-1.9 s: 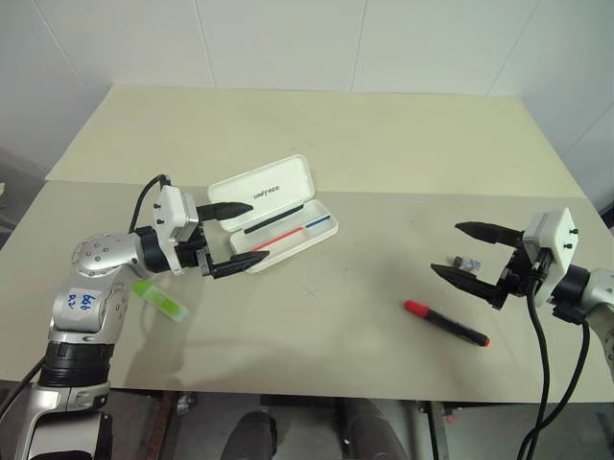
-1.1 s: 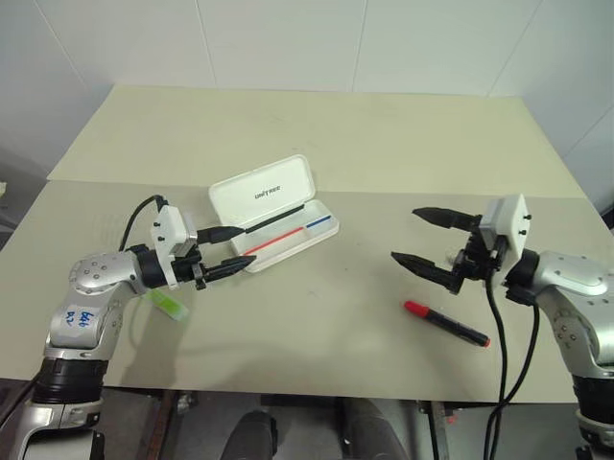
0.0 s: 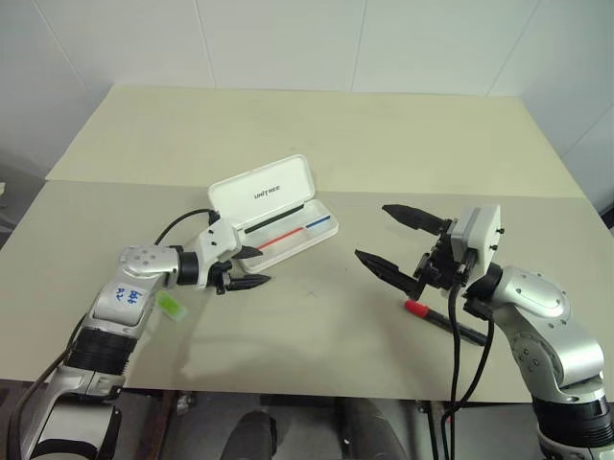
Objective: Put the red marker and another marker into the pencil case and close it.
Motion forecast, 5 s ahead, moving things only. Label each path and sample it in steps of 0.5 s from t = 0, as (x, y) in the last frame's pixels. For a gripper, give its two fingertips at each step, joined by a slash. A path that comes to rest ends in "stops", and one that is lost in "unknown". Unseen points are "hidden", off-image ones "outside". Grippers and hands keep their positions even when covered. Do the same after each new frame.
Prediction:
white pencil case: (273, 213) (274, 214) (302, 223) (318, 250) (324, 260) (325, 262) (325, 262) (325, 261) (323, 257) (321, 251) (321, 252)
left gripper: (263, 253)/(271, 278) (269, 261)/(272, 271) (277, 268)/(279, 275) (284, 294)/(286, 301) (290, 300)/(289, 314) (291, 302)/(288, 320) (288, 317)/(286, 337) (282, 300)/(280, 320) (270, 272)/(270, 308) (258, 247)/(259, 299) (241, 228)/(246, 278)
right gripper: (382, 207)/(355, 251) (383, 194)/(353, 240) (383, 185)/(352, 231) (382, 180)/(351, 228) (381, 178)/(350, 226) (380, 177)/(349, 224) (378, 177)/(348, 225) (380, 186)/(351, 232) (421, 234)/(397, 274) (466, 282)/(445, 314) (455, 293)/(440, 326)

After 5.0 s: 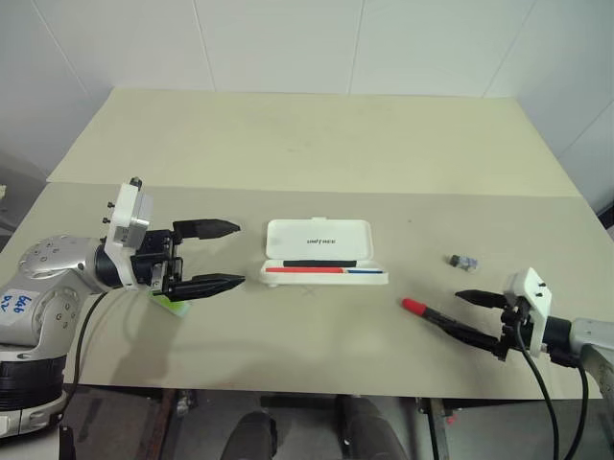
black marker with red cap: (443, 321) (443, 319) (442, 293) (385, 247) (343, 244) (326, 263) (322, 270) (321, 277) (320, 282) stops
left gripper: (241, 228)/(246, 278) (237, 245)/(234, 294) (235, 250)/(232, 300) (224, 243)/(229, 288) (221, 242)/(232, 287) (228, 246)/(239, 290) (238, 250)/(248, 295) (239, 256)/(249, 301) (240, 257)/(249, 303) (236, 254)/(252, 296) (174, 256)/(217, 269)
right gripper: (455, 293)/(440, 326) (447, 303)/(436, 321) (440, 287)/(434, 297) (382, 240)/(378, 253) (340, 237)/(338, 250) (324, 256)/(320, 269) (322, 262)/(318, 276) (321, 268)/(317, 283) (316, 261)/(317, 286) (323, 253)/(321, 290) (371, 236)/(367, 281)

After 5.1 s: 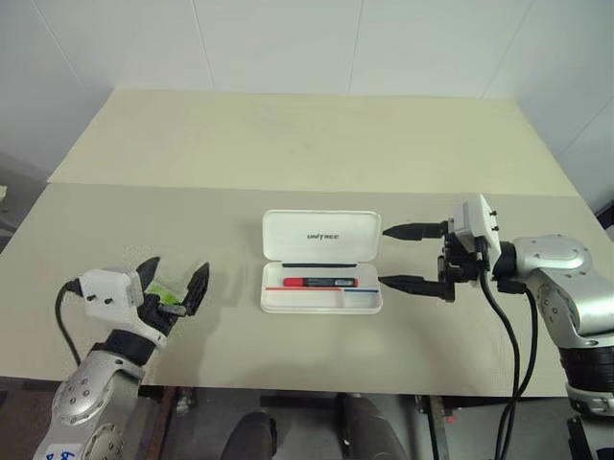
white pencil case: (321, 262) (325, 263) (325, 263) (323, 263) (326, 264) (328, 264) (326, 264) (325, 264) (333, 266) stops
black marker with red cap: (320, 282) (324, 283) (324, 283) (322, 284) (325, 284) (327, 286) (326, 285) (324, 285) (331, 286) stops
green highlighter: (156, 291) (161, 289) (162, 289) (168, 289) (168, 289) (170, 288) (171, 288) (175, 278) (176, 218) (233, 175) (298, 243)
left gripper: (159, 257)/(208, 263) (132, 297)/(183, 287) (136, 294)/(183, 288) (155, 293)/(170, 290) (145, 294)/(160, 291) (146, 289)/(199, 287) (150, 291)/(199, 291) (164, 293)/(186, 292) (165, 239)/(186, 239) (214, 194)/(233, 204) (276, 245)/(281, 263)
right gripper: (382, 232)/(378, 279) (390, 225)/(386, 272) (385, 223)/(382, 272) (388, 218)/(382, 266) (388, 218)/(382, 267) (389, 219)/(382, 268) (389, 217)/(383, 266) (390, 212)/(384, 261) (394, 213)/(388, 262) (421, 207)/(409, 254) (452, 206)/(432, 251)

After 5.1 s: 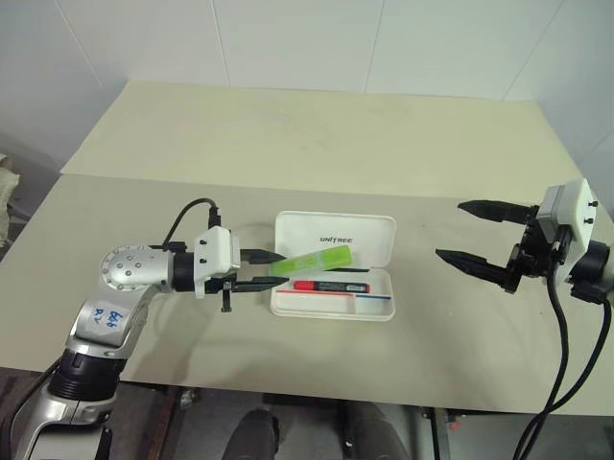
black marker with red cap: (332, 287) (333, 287) (333, 286) (332, 286) (332, 285) (335, 280) (339, 268) (341, 272) (340, 272) (333, 272) (332, 272)
green highlighter: (310, 262) (309, 298) (313, 300) (317, 299) (319, 300) (319, 304) (319, 283) (319, 300) (319, 300) (312, 300) (311, 300)
small grey eraser: hidden (481, 269) (480, 269) (479, 269) (478, 268) (477, 268) (477, 268) hidden hidden (468, 264) (466, 263)
left gripper: (287, 259)/(290, 279) (288, 290)/(290, 310) (292, 289)/(292, 309) (295, 288)/(296, 308) (298, 285)/(298, 308) (299, 276)/(297, 314) (300, 271)/(299, 319) (305, 294)/(299, 342) (299, 236)/(296, 290) (284, 218)/(274, 275) (273, 221)/(265, 276)
right gripper: (458, 206)/(436, 251) (459, 211)/(433, 257) (458, 210)/(431, 255) (458, 209)/(430, 255) (457, 209)/(428, 254) (456, 210)/(427, 255) (455, 206)/(425, 251) (452, 200)/(423, 245) (462, 222)/(440, 256) (461, 237)/(446, 266) (468, 251)/(455, 273)

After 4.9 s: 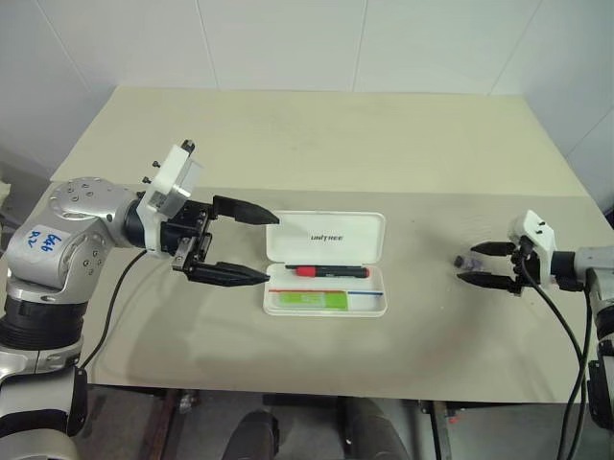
small grey eraser: (468, 264) (457, 263) (425, 251) (378, 289) (370, 297) (364, 299) (365, 303) stops
left gripper: (280, 222)/(271, 279) (244, 216)/(243, 265) (225, 239)/(225, 287) (237, 253)/(238, 300) (249, 256)/(251, 303) (249, 256)/(251, 303) (251, 255)/(253, 302) (247, 255)/(249, 292) (235, 245)/(237, 255) (238, 223)/(239, 227) (260, 218)/(261, 222)
right gripper: (470, 249)/(457, 275) (459, 256)/(448, 266) (428, 243)/(419, 257) (380, 281)/(373, 297) (370, 289)/(366, 303) (361, 288)/(361, 305) (361, 257)/(361, 297) (423, 262)/(414, 305) (437, 252)/(424, 294) (435, 234)/(420, 278) (422, 226)/(408, 273)

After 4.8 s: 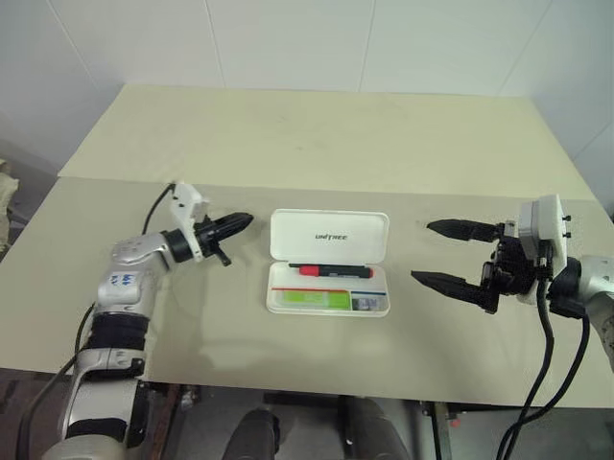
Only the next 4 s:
white pencil case: (328, 263) (331, 269) (331, 282) (331, 287) (332, 291) stops
left gripper: (251, 215)/(253, 218) (272, 223)/(273, 226) (290, 237)/(291, 241) (298, 261)/(298, 264) (306, 285)/(306, 288) (274, 267)/(276, 280) (239, 235)/(248, 269) (237, 222)/(252, 264) (248, 220)/(264, 261)
right gripper: (426, 225)/(411, 272) (417, 226)/(403, 275) (408, 229)/(395, 279) (410, 230)/(396, 278) (412, 231)/(397, 277) (423, 231)/(407, 274) (454, 238)/(431, 277) (493, 248)/(461, 284) (519, 255)/(484, 288)

